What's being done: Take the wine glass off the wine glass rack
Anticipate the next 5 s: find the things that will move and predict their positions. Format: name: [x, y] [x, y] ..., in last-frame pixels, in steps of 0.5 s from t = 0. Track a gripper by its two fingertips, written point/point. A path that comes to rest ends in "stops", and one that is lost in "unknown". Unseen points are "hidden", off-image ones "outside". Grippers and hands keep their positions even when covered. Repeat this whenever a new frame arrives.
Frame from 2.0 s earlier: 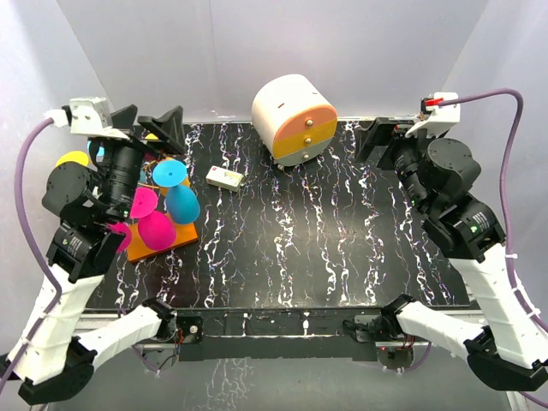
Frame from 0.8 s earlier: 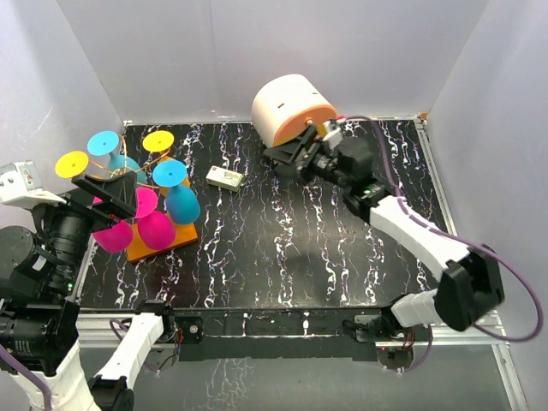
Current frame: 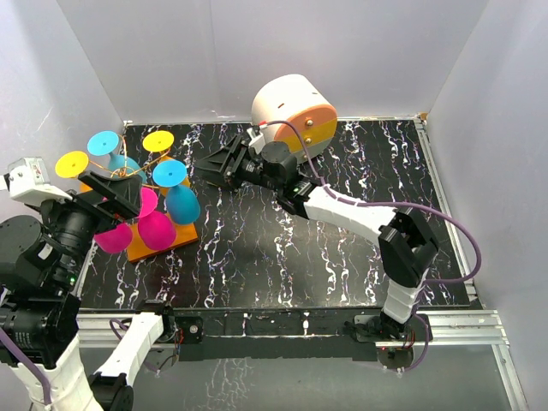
blue plastic wine glass: [178, 194] [168, 194] [177, 194] [174, 194] [172, 189] [171, 188] [171, 190] [169, 193] [166, 192] [165, 186] [172, 178]
robot's right gripper: [195, 165]/[201, 174] [186, 167]/[190, 172] [181, 166]/[185, 172] [181, 167]/[182, 169] [180, 165]/[180, 166] [180, 166]/[180, 166] [177, 169]/[177, 169] [177, 170]/[177, 170] [173, 170]/[173, 170] [171, 164]/[171, 164] [179, 153]/[179, 154]

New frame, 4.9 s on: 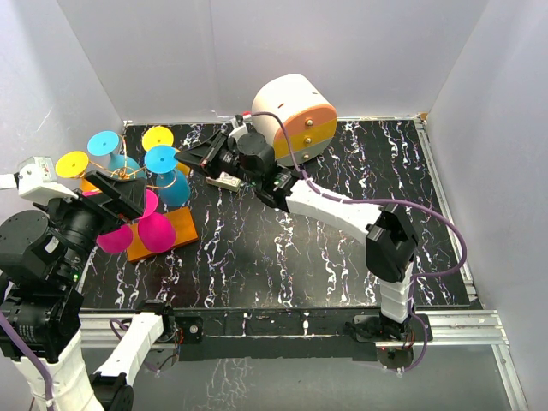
blue plastic wine glass: [170, 178] [186, 177] [264, 182] [300, 179] [290, 197] [298, 203] [304, 196] [302, 190] [292, 181] stops
yellow plastic wine glass: [168, 158] [160, 166] [166, 166] stops
robot's left gripper: [111, 191]/[144, 177] [111, 191]/[144, 177] [117, 189]/[149, 176] [187, 155]/[200, 142] [264, 160]/[285, 154] [259, 175]/[278, 171] [284, 192]/[293, 191] [286, 180]/[287, 180] [265, 165]/[265, 165] [278, 174]/[278, 174] [272, 172]/[284, 171]
robot's right gripper: [177, 155]/[178, 155] [195, 153]/[195, 153] [267, 164]/[268, 164] [305, 213]/[305, 212] [300, 243]/[300, 242] [316, 242]/[316, 241] [320, 237]/[320, 237] [321, 243]/[319, 234] [307, 232]/[323, 196] [334, 186]/[373, 172] [348, 185]/[387, 176]

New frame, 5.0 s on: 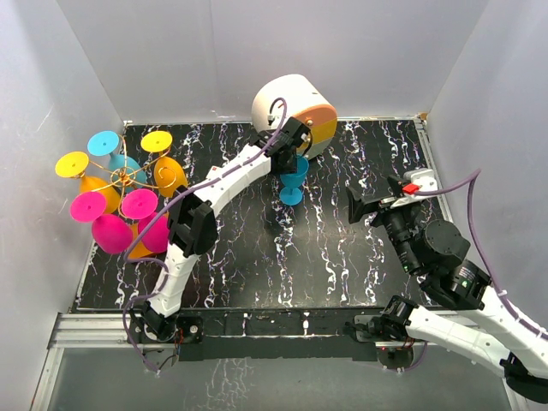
robot's left gripper: [272, 172]/[285, 171] [273, 143]/[302, 141] [180, 135]/[218, 130] [143, 120]/[185, 120] [121, 130]/[159, 120] [124, 145]/[151, 126] [136, 153]/[152, 138] [140, 150]/[149, 141] [141, 148]/[146, 143] [141, 148]/[149, 141] [143, 143]/[146, 141]
robot's right gripper: [347, 186]/[386, 176] [341, 186]/[379, 176] [322, 189]/[358, 176] [318, 191]/[353, 178] [312, 193]/[347, 180] [310, 196]/[343, 183] stops

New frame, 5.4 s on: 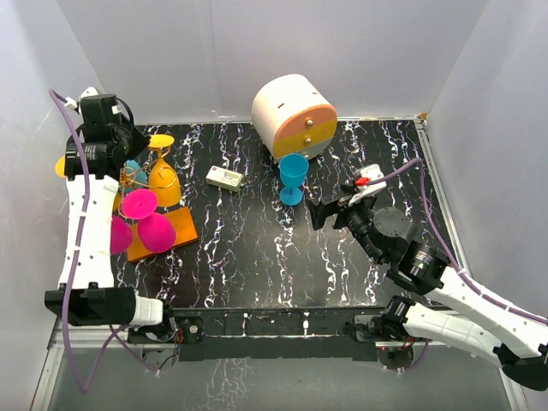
yellow plastic wine glass: [164, 175] [161, 171] [163, 174] [161, 175] [162, 176] [157, 173] [151, 170] [152, 160] [168, 142] [195, 122] [209, 113]
robot's left gripper: [142, 142]/[144, 140] [145, 141]/[145, 140] [147, 145]/[147, 144] [146, 147]/[146, 147] [147, 147]/[147, 146] [134, 148]/[134, 147] [128, 142]/[128, 142] [130, 129]/[130, 129] [148, 113]/[148, 112] [168, 94]/[168, 93] [169, 91]/[169, 91]
robot's right gripper: [307, 197]/[340, 184] [307, 197]/[340, 185] [307, 197]/[340, 185] [308, 197]/[341, 185] [309, 198]/[342, 185] [310, 198]/[343, 185] [310, 198]/[343, 186] [311, 198]/[344, 186] [307, 199]/[340, 188] [286, 194]/[316, 186] [244, 166]/[259, 164]

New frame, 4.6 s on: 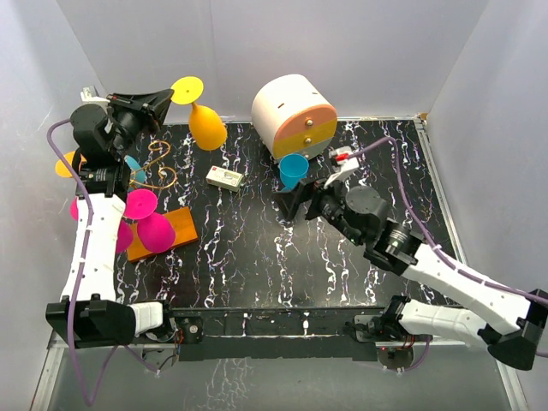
yellow plastic wine glass: [202, 117] [210, 115] [215, 122] [228, 123] [255, 115] [320, 103] [357, 156] [344, 171] [332, 180] [325, 181] [324, 182]
robot's left gripper: [172, 92]/[172, 91] [169, 96]/[168, 96] [166, 102]/[166, 102] [165, 107]/[165, 106] [181, 131]/[157, 110] [180, 159]/[176, 133] [166, 177]/[178, 156] [159, 180]/[174, 164] [160, 183]/[174, 166] [161, 187]/[174, 169] [161, 189]/[174, 170]
robot's right gripper: [272, 193]/[300, 184] [245, 154]/[254, 152] [240, 144]/[236, 141] [249, 139]/[246, 138] [266, 134]/[265, 134] [334, 96]/[335, 96] [351, 160]/[352, 160] [335, 166]/[336, 166] [320, 178]/[320, 178] [314, 178]/[315, 177] [309, 171]/[316, 170]

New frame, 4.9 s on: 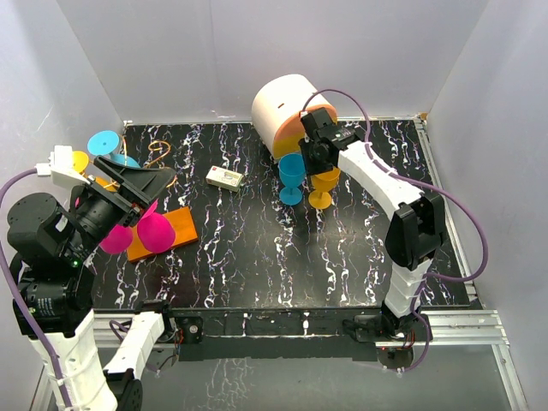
robot's left gripper: [161, 188]/[173, 169] [159, 194]/[175, 173] [139, 188]/[164, 169] [117, 205]/[149, 185] [113, 216]/[145, 193] [113, 203]/[148, 184] [115, 195]/[157, 188] [121, 201]/[162, 199] [119, 203]/[160, 201] [120, 203]/[155, 201] [112, 197]/[146, 192]
robot's right gripper: [310, 173]/[315, 172] [298, 165]/[321, 160] [301, 164]/[329, 157] [295, 169]/[318, 171] [287, 171]/[307, 168] [285, 181]/[304, 173] [285, 182]/[303, 174] [283, 184]/[301, 178] stops

